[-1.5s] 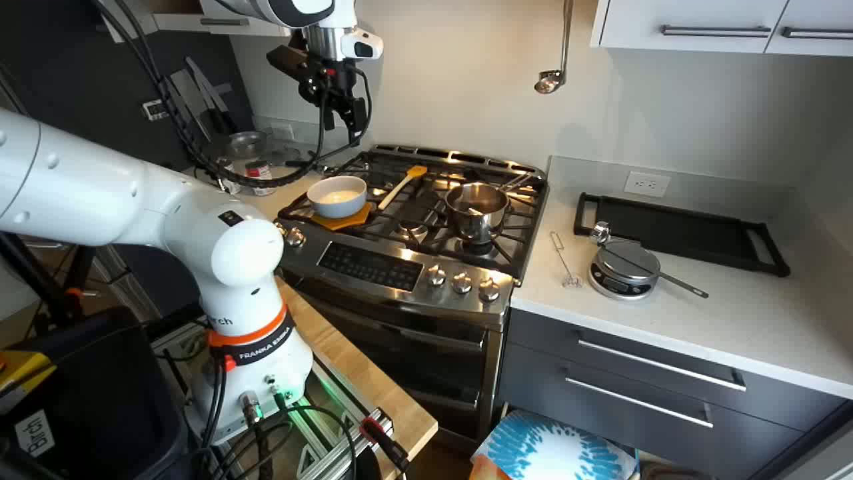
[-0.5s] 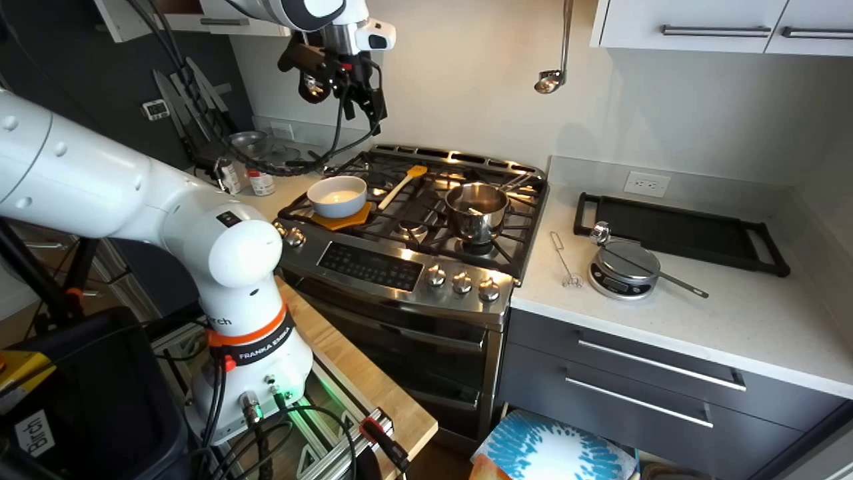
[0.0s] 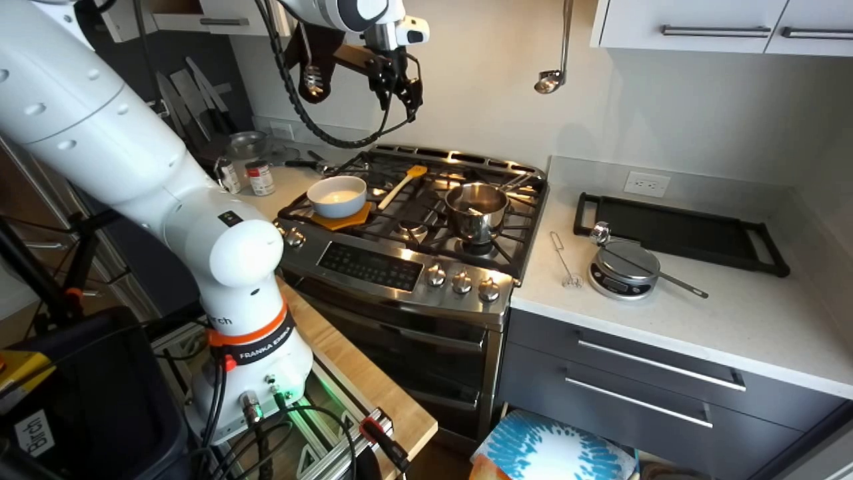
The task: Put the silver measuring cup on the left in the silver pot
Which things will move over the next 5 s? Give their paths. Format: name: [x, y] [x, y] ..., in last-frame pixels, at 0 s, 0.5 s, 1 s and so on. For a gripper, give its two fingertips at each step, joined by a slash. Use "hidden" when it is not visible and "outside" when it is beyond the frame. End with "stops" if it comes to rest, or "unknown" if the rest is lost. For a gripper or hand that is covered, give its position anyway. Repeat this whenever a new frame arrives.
gripper: [412, 121]/[388, 110] [411, 119]/[385, 108] [368, 122]/[340, 113] [372, 127]/[344, 128] [375, 119]/[348, 121] [365, 121]/[340, 123] [353, 118]/[330, 120] [347, 134]/[325, 136] [346, 147]/[325, 149] [347, 147]/[327, 148] [351, 157]/[331, 160]

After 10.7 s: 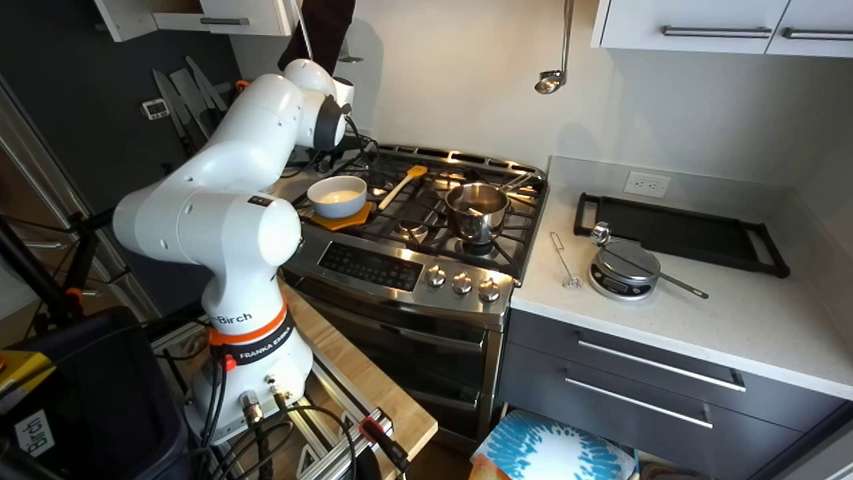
silver measuring cup: [321, 163] [319, 161] [312, 159] [316, 154] [322, 148] [327, 146] [329, 148] [329, 148] hidden hidden hidden
gripper: [331, 168]/[319, 170] [327, 168]/[313, 169] [323, 165]/[307, 165] [320, 161]/[303, 162] [334, 152]/[318, 155] [338, 147]/[321, 151] [340, 149]/[323, 153] [341, 149]/[324, 153] [352, 151]/[335, 157] [372, 140]/[354, 146] [374, 144]/[356, 149]

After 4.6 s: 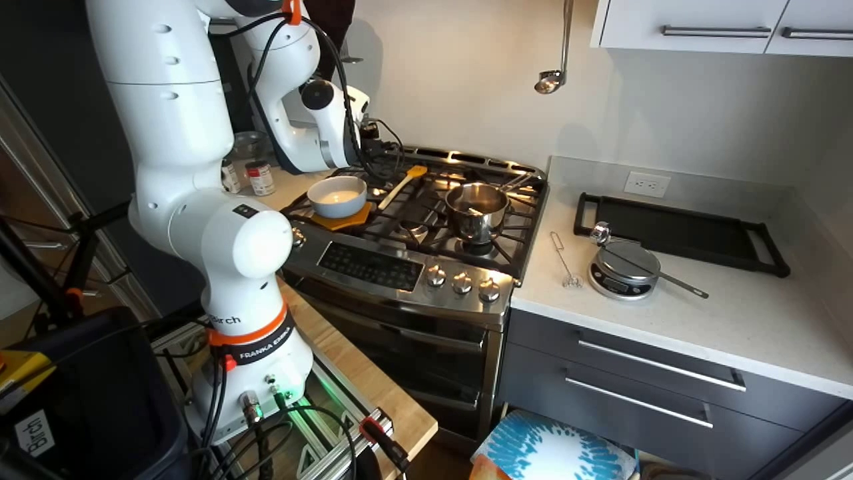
silver measuring cup: hidden hidden [414, 161] [440, 167] [466, 173] [478, 174] [482, 176] [482, 182] [483, 188] [486, 193] [489, 197]
gripper: [370, 141]/[353, 146] [378, 149]/[361, 153] [415, 166]/[397, 166] [432, 163]/[415, 161] [453, 177]/[439, 174] [460, 179]/[449, 175] [464, 173]/[453, 168] [469, 176]/[456, 169] [469, 191]/[457, 183] [464, 200]/[452, 192] [465, 206]/[448, 192]

